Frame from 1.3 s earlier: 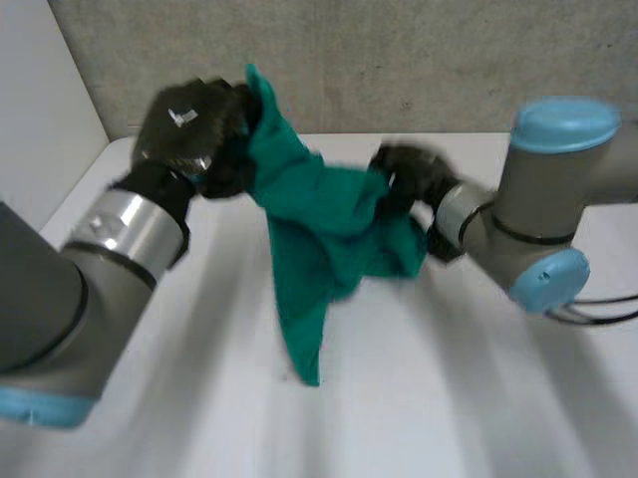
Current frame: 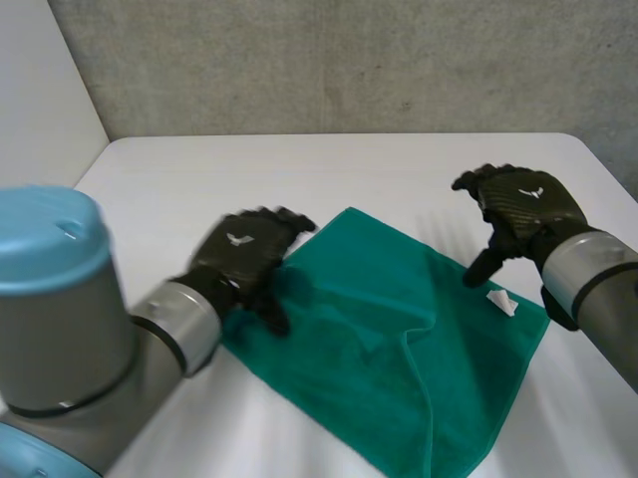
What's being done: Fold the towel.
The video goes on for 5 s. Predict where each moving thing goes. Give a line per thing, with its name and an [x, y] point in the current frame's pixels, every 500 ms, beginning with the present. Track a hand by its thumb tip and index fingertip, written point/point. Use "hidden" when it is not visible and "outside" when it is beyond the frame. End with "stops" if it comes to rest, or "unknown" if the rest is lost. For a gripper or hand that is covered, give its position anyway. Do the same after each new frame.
green towel: [385, 339] [388, 331] [378, 315] [369, 304] [365, 297] [363, 217] [363, 226] [360, 267] [356, 267] [354, 266] [357, 242]
left robot hand: [284, 331]/[313, 228] [390, 377]/[433, 316] [384, 309]/[397, 286] [317, 255]/[327, 230] [305, 243]/[316, 217] [262, 185]/[274, 148] [237, 266]/[248, 217] [232, 340]/[240, 294] [223, 332]/[227, 298] [226, 317]/[231, 290] [158, 247]/[164, 226]
right robot hand: [469, 282]/[454, 187] [523, 315]/[510, 226] [510, 348]/[487, 258] [481, 356]/[453, 281] [472, 307]/[457, 270] [476, 155]/[469, 127] [462, 192]/[454, 163] [448, 274]/[439, 249] [446, 272]/[439, 248] [445, 270]/[439, 247] [496, 270]/[473, 240]

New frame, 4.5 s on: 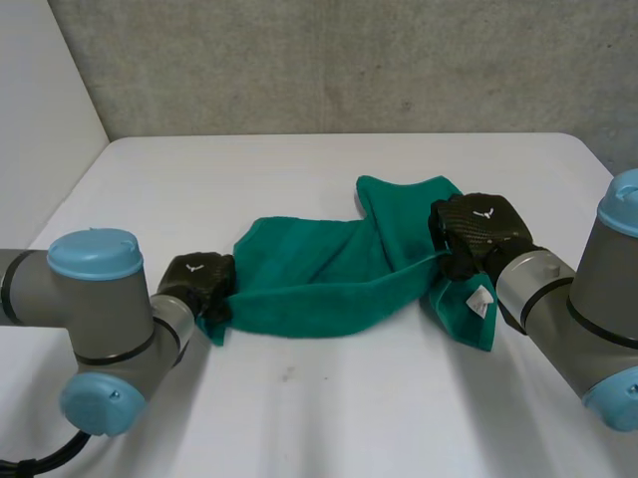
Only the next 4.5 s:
green towel: [354, 266] [357, 242] [348, 140] [340, 181] [335, 243] [331, 250] [328, 254] [338, 253] [350, 270] [351, 298]
left robot hand: [226, 317]/[231, 290] [158, 247]/[164, 226] outside [157, 242]/[159, 221] [143, 248]/[146, 226] [128, 253]/[131, 231] [116, 255]/[119, 235] [111, 276]/[116, 256] [121, 315]/[131, 288] [138, 344]/[154, 306]
right robot hand: [445, 270]/[439, 247] [496, 270]/[473, 240] [523, 90]/[512, 69] [478, 176]/[468, 158] [449, 313]/[436, 264] [457, 332]/[446, 275] [462, 328]/[454, 293] [517, 294]/[513, 272] [577, 275]/[573, 257] [585, 294]/[578, 277]

